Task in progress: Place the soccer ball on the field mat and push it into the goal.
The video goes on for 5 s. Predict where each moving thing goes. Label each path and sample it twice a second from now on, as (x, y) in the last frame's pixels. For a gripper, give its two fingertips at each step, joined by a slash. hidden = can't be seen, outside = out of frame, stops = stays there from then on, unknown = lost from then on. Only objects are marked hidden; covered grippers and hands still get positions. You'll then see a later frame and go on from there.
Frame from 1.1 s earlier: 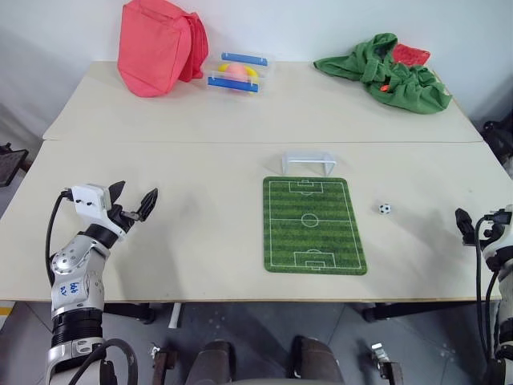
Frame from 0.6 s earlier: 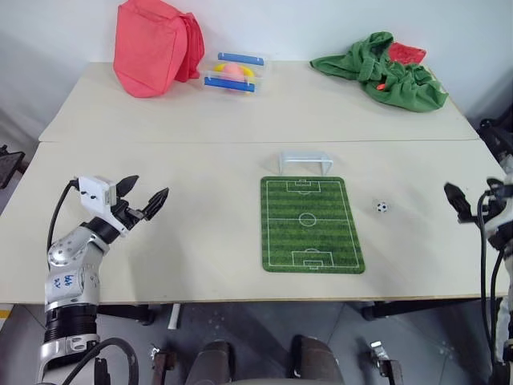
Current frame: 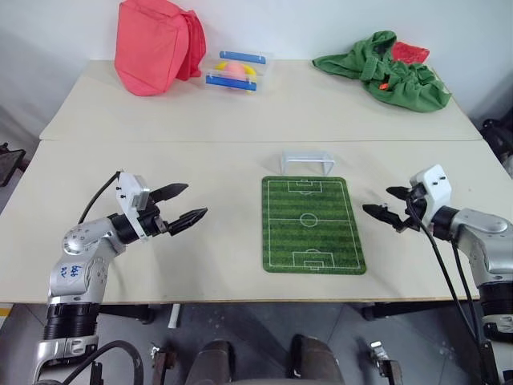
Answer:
small soccer ball: (383, 207) (376, 201) (350, 218) (318, 251) (314, 251) (316, 248) (311, 247) (300, 248) (298, 251) stops
left gripper: (188, 185)/(208, 209) (194, 197)/(211, 222) (205, 212)/(217, 243) (219, 228)/(224, 266) (223, 228)/(227, 265) (223, 224)/(228, 261) stops
right gripper: (362, 206)/(386, 189) (362, 209)/(377, 197) (342, 224)/(345, 213) (313, 259)/(310, 246) (309, 258)/(306, 246) (311, 256)/(308, 244) (306, 255)/(302, 243) (295, 257)/(292, 243) (293, 261)/(290, 243) stops

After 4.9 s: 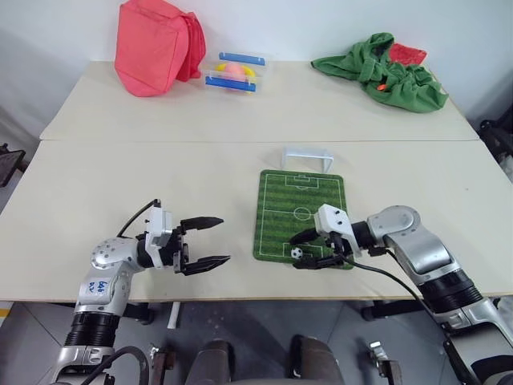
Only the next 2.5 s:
small soccer ball: (297, 253) (297, 253) (294, 251) (297, 182) (302, 159) (302, 159)
left gripper: (224, 220)/(231, 257) (224, 226)/(229, 263) (225, 225)/(229, 263) (218, 213)/(226, 249) (196, 192)/(211, 220) (164, 184)/(184, 203)
right gripper: (293, 265)/(289, 242) (289, 259)/(288, 248) (285, 261)/(285, 258) (309, 170)/(312, 165) (343, 193)/(350, 179) (378, 229)/(390, 203)

